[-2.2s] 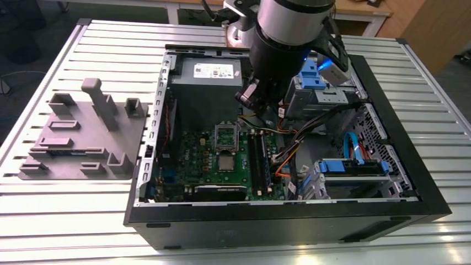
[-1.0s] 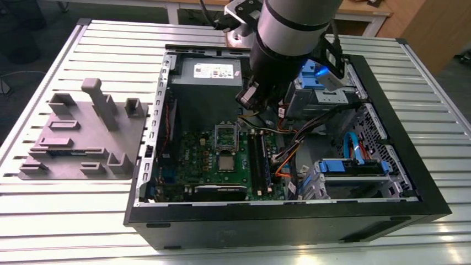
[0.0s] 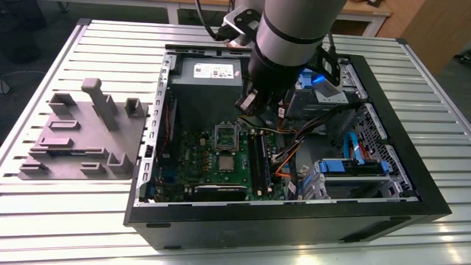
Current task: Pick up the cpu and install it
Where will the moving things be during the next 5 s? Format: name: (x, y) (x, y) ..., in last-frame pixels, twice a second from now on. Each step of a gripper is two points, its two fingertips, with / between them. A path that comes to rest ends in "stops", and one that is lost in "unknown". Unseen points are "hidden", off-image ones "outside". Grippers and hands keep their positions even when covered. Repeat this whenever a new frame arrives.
gripper: (258, 112)/(258, 112) (257, 115)/(257, 116) (257, 118)/(257, 118) (256, 121)/(256, 121) (255, 121)/(255, 121) (255, 122)/(254, 122) (254, 124)/(254, 124) stops

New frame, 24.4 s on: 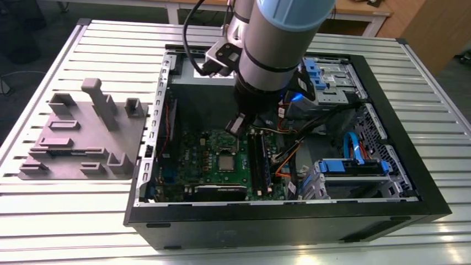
metal CPU socket cover: (227, 144) (227, 145) (227, 146) (227, 148) (226, 161) stops
gripper: (244, 132)/(244, 133) (245, 134)/(245, 134) (245, 136)/(245, 137) (245, 138)/(245, 139) (244, 141)/(244, 141) (243, 144)/(243, 144) stops

